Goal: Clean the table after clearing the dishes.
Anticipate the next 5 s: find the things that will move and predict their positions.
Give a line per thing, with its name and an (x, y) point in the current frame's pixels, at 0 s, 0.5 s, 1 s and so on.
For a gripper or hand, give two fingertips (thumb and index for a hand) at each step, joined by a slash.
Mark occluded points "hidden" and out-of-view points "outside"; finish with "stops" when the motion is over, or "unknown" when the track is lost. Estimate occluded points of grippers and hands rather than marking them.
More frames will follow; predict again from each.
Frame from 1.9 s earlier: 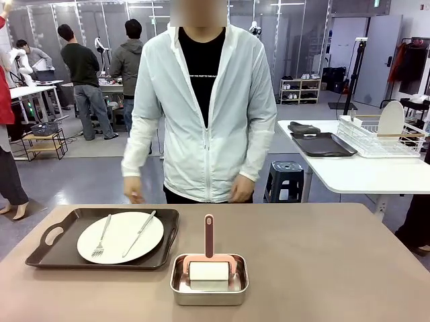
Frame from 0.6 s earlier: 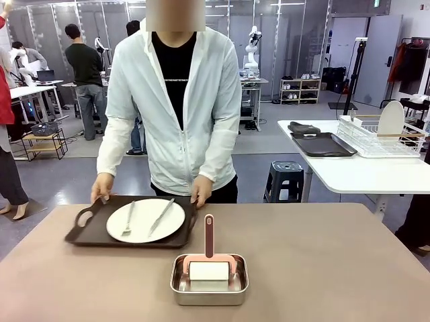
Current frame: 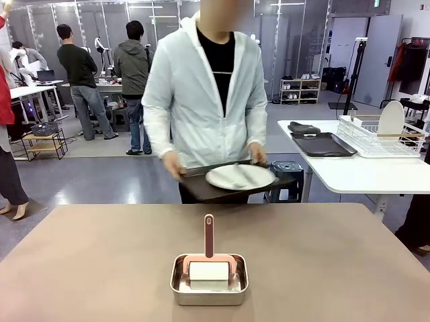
dark brown tray with handles: (236, 180) (282, 157) (318, 139) (320, 142) (322, 143) stops
white plate: (241, 176) (278, 153) (309, 135) (312, 138) (317, 140) stops
silver fork: (230, 180) (273, 156) (308, 137) (311, 140) (316, 142) (317, 142) (317, 141) (319, 139) (322, 130) (322, 105) (315, 107)
silver knife: (245, 174) (278, 151) (306, 133) (310, 136) (315, 139) stops
dark gray cloth: (304, 128) (304, 128) (304, 128) (304, 128) (304, 128) (302, 128) (300, 128) hidden hidden (319, 106) (318, 110)
hand on the left: (185, 172)/(180, 180) (256, 160)/(251, 165) (315, 151)/(308, 154) (319, 150)/(314, 154) (316, 149)/(318, 156) (317, 145)/(320, 150) (318, 141)/(322, 143) (320, 137)/(324, 138) (324, 129)/(327, 130) (325, 105)/(325, 110) (316, 107)/(318, 110)
hand on the right: (255, 160)/(261, 165) (270, 141)/(275, 145) (283, 125)/(286, 129) outside outside outside outside outside outside outside outside
robot's left gripper: outside outside outside outside outside (61, 160)/(60, 164) (130, 197)/(130, 186) (137, 204)/(138, 192) (142, 211)/(147, 197) (177, 224)/(184, 210) (203, 231)/(207, 218)

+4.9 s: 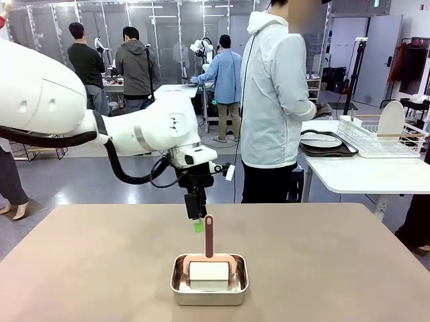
silver fork: (312, 108) (324, 102) (336, 97) (347, 94) (349, 105) (352, 116) stops
silver knife: (317, 140) (317, 140) (317, 140) (317, 140) (317, 140) (317, 140) (320, 140) (323, 135) (306, 114) hidden hidden
pink lint roller: (209, 258) (209, 258) (209, 258) (209, 257) (212, 249) (214, 241) (193, 201) (141, 224) (140, 230) (142, 233) (143, 237)
dark gray cloth: (319, 110) (312, 111) (306, 111) (300, 112) hidden hidden hidden hidden (306, 114) (304, 115) (302, 116)
hand on the left: (314, 107)/(316, 111) (325, 103)/(326, 106) (335, 99)/(337, 102) (341, 100)/(343, 102) (327, 118)/(330, 120) (314, 136)/(317, 139) (314, 141)/(317, 144) (322, 133)/(326, 135) (310, 107)/(310, 111) (307, 108)/(307, 112) (304, 109)/(304, 113)
robot's left gripper: (199, 230)/(204, 216) (209, 237)/(212, 224) (208, 242)/(211, 231) (209, 243)/(211, 237) (209, 240)/(209, 239) (211, 233)/(211, 231) (193, 184)/(189, 184) (132, 207)/(127, 209) (129, 215)/(123, 217) (125, 212)/(120, 215) (131, 219)/(127, 222)

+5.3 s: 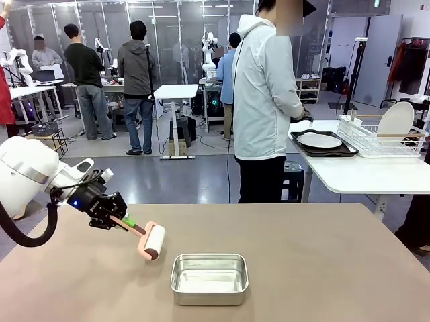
white plate: (319, 140) (319, 140) (319, 140) (319, 140) (319, 140) (316, 134) (313, 122) (323, 122) (327, 122) (326, 121) (341, 114)
silver knife: hidden hidden (341, 105) (348, 113) stops
pink lint roller: (144, 239) (142, 245) (120, 244) (87, 243) (56, 242) (42, 241) (46, 237) (40, 219) (38, 212) (38, 212) (67, 203)
dark gray cloth: (301, 116) (298, 112) (295, 114) (295, 117) (297, 118) (302, 116) (308, 111) (311, 113) (316, 115) (325, 114) (324, 114)
hand on the left: (302, 109)/(302, 114) (310, 104)/(311, 108) (339, 104)/(341, 107) (347, 110)/(347, 114) (331, 126)/(331, 132) (314, 134)/(315, 140) (310, 120)/(309, 125) (314, 120)/(315, 125) (318, 118)/(319, 124) (319, 117)/(320, 123) (333, 113)/(334, 118)
hand on the right: outside outside outside outside outside outside (301, 108)/(307, 107) (303, 111)/(308, 111) outside outside (319, 111)/(327, 111)
robot's left gripper: (131, 224)/(128, 228) (132, 234)/(129, 238) (113, 234)/(110, 238) (73, 230)/(68, 233) (47, 225)/(41, 227) (34, 223)/(27, 224) (38, 217)/(31, 217) (29, 186)/(22, 185) (32, 196)/(25, 196) (32, 195)/(25, 195) (51, 185)/(44, 183)

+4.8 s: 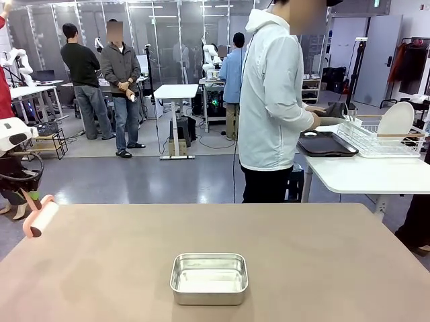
white plate: (324, 121) (366, 104) (383, 100) (382, 114) (382, 121) stops
pink lint roller: (38, 212) (112, 190) (195, 222) (217, 239) (213, 242) (210, 250) (213, 254) (212, 259) stops
dark gray cloth: (333, 111) (311, 118) (304, 122) (299, 125) (297, 125) (299, 127) stops
hand on the left: (318, 117)/(319, 123) (355, 106)/(356, 111) (383, 95)/(385, 102) (388, 101)/(392, 108) (392, 109)/(397, 117) (354, 144)/(354, 150) (295, 166)/(290, 171) (292, 165)/(286, 170) (287, 164)/(280, 169) (277, 166)/(270, 171) (257, 169)/(251, 175)
hand on the right: (319, 111)/(327, 111) outside outside outside outside outside outside outside outside outside (273, 160)/(274, 164)
robot's left gripper: (33, 195)/(26, 194) (105, 169)/(101, 165) (200, 208)/(200, 201) (220, 227)/(221, 220) (215, 226)/(216, 220) (213, 235)/(213, 230) (214, 239)/(214, 234) (213, 243)/(213, 239) (211, 244)/(211, 229) (210, 235)/(210, 218) (211, 235)/(210, 216)

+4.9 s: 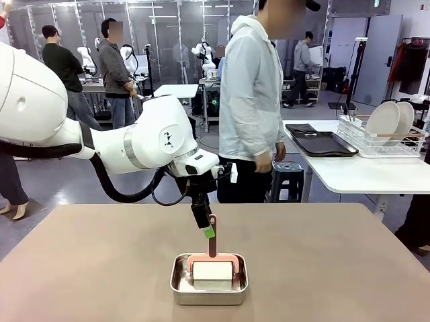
hand on the left: (269, 167)/(262, 172) (211, 179)/(208, 184) (177, 186)/(176, 191) (183, 187)/(180, 192) (199, 187)/(196, 193) (186, 189)/(183, 195) (169, 193)/(166, 199) (166, 194)/(164, 200) (173, 194)/(171, 200) stops
hand on the right: (277, 157)/(278, 162) (257, 170)/(258, 176) (247, 181)/(248, 186) (254, 188)/(255, 194) (263, 195)/(264, 202) (255, 196)/(257, 203) (237, 196)/(239, 202) (234, 196)/(236, 202) (240, 195)/(242, 201) (242, 196)/(244, 202) (243, 197)/(245, 203)
robot's left gripper: (211, 235)/(210, 216) (211, 235)/(210, 217) (211, 235)/(210, 217) (207, 230)/(206, 212) (160, 180)/(151, 172) (71, 159)/(56, 171) outside outside stops

